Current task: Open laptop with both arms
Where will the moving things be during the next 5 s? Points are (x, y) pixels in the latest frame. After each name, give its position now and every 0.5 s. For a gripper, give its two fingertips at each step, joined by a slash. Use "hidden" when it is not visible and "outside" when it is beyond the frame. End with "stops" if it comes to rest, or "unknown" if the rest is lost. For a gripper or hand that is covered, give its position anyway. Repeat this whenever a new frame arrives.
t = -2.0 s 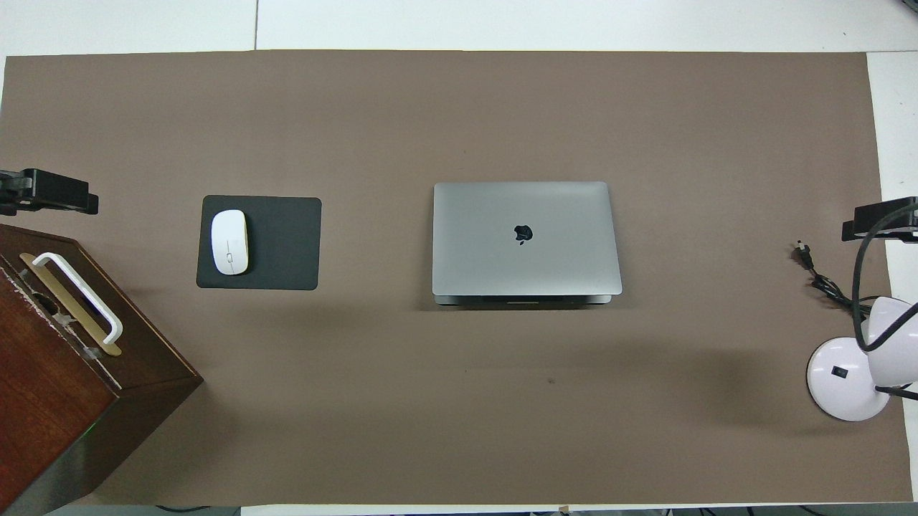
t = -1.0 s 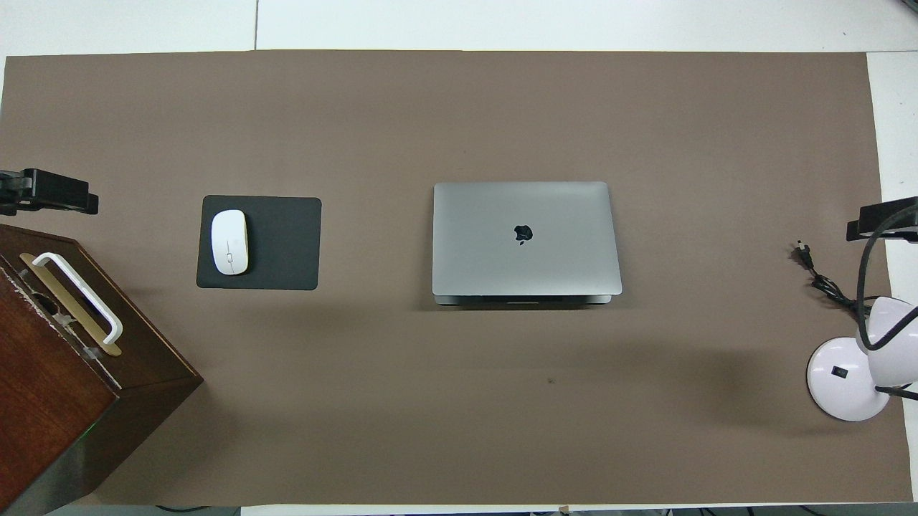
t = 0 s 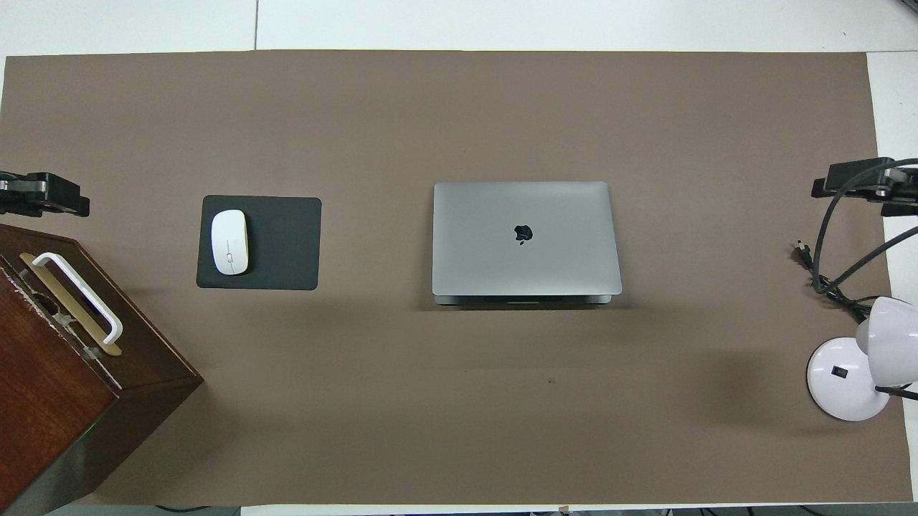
robot's left gripper: (80, 206)/(35, 208) (61, 199)/(60, 199) (109, 188)/(109, 188) (201, 230)/(200, 230) (256, 259)/(255, 259) (309, 276)/(308, 276) (358, 287)/(358, 287) (397, 302)/(396, 302) (431, 325)/(431, 324) (450, 315)/(449, 315) (458, 305)/(457, 305)
robot's right gripper: (880, 204)/(815, 186) (784, 200)/(742, 168) (709, 230)/(689, 187) (636, 287)/(618, 242) (599, 326)/(579, 280) (593, 335)/(572, 289) (596, 330)/(577, 285) (596, 324)/(577, 279) (596, 321)/(577, 276) (594, 317)/(575, 272) (595, 310)/(576, 265)

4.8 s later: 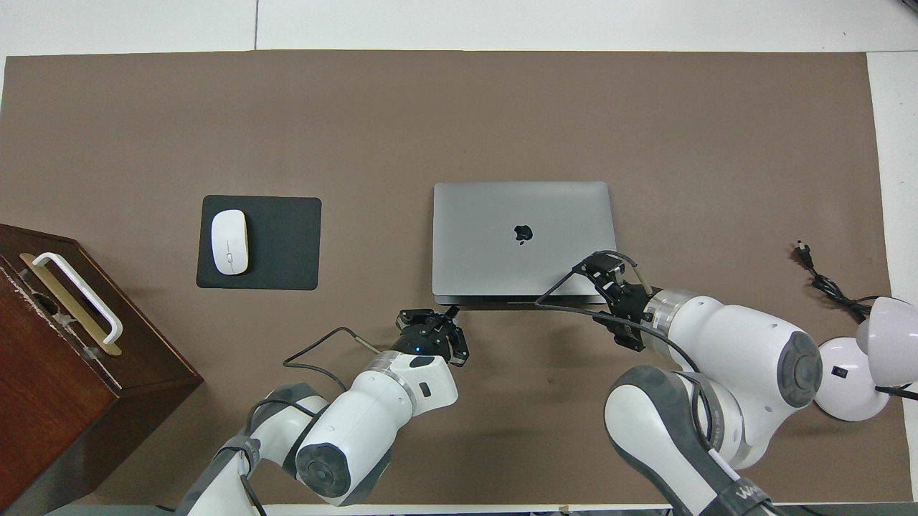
robot's left gripper: (456, 308)/(455, 308) (453, 301)/(453, 300) (451, 291)/(451, 290) (451, 286)/(451, 286) stops
robot's right gripper: (596, 313)/(577, 268) (594, 309)/(576, 264) (599, 301)/(581, 256) (598, 298)/(581, 253) (599, 295)/(582, 250) (599, 295)/(582, 250) (600, 288)/(584, 243) (604, 262)/(590, 216) (609, 228)/(599, 179) (601, 185)/(591, 133) (607, 159)/(601, 104)

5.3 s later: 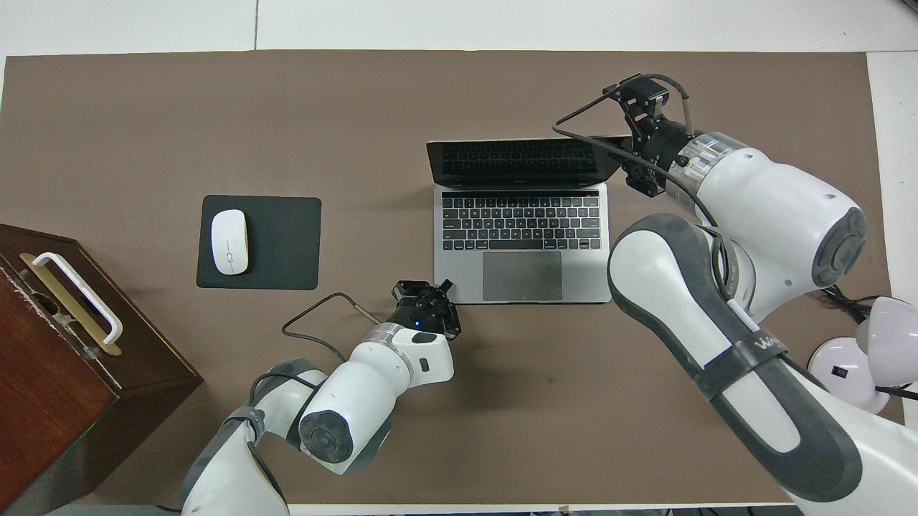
robot's left gripper: (448, 282)/(448, 281) (448, 282)/(448, 281) (446, 274)/(446, 274) (443, 257)/(443, 257) (425, 242)/(424, 242) (388, 243)/(388, 243) (358, 247)/(322, 234) (275, 229)/(217, 220) (176, 225)/(108, 220) (75, 217)/outside (77, 200)/outside
robot's right gripper: (613, 147)/(608, 91) (609, 134)/(604, 76) (621, 145)/(616, 79) (712, 124)/(706, 56) (772, 114)/(732, 87) (865, 167)/(805, 160) (898, 240)/(824, 225) outside/(851, 254) (901, 258)/(824, 238) (883, 238)/(807, 219) (879, 216)/(802, 198)

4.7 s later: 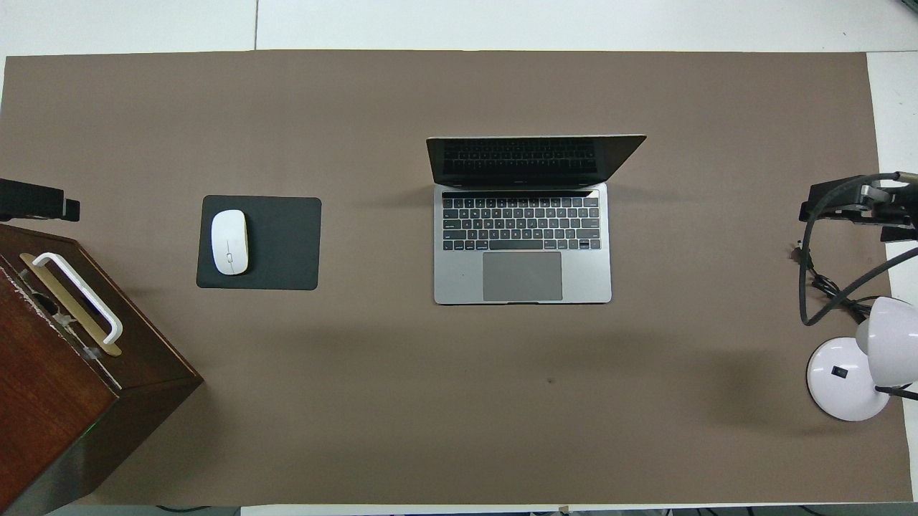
robot's left gripper: (68, 209)/outside (84, 199)/(6, 199) (96, 190)/(19, 189) (111, 191)/(34, 188) (94, 189)/(16, 190) (92, 188)/(14, 190) (105, 187)/(29, 191) stops
robot's right gripper: (884, 230)/(807, 212) (879, 213)/(802, 196) (892, 204)/(810, 196) (902, 198)/(817, 198) (887, 202)/(806, 195) (870, 207)/(792, 190) (866, 208)/(790, 190) (866, 209)/(789, 193) (868, 206)/(790, 197) (880, 192)/(800, 201) (880, 190)/(800, 199)

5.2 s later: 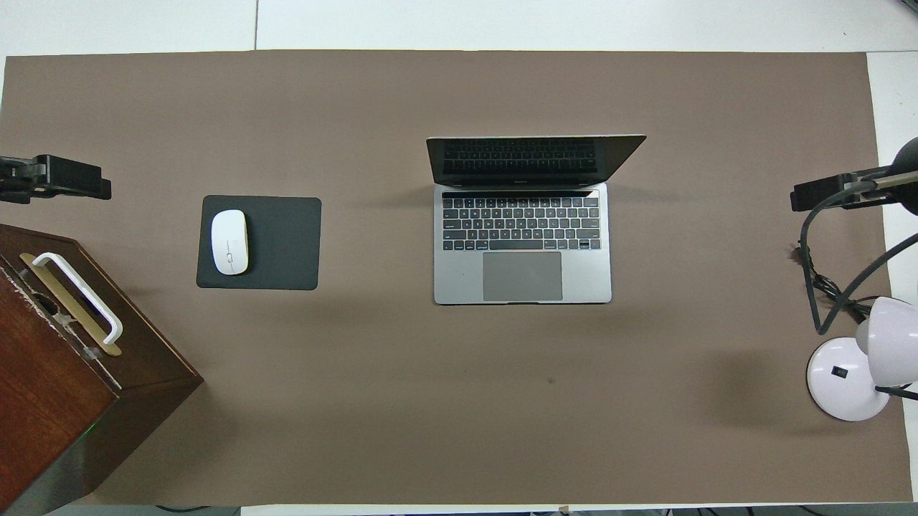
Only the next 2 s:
robot's right gripper: (879, 190)/(798, 199) (844, 192)/(766, 204) (835, 221)/(760, 233) (844, 234)/(768, 245) (865, 234)/(788, 242)

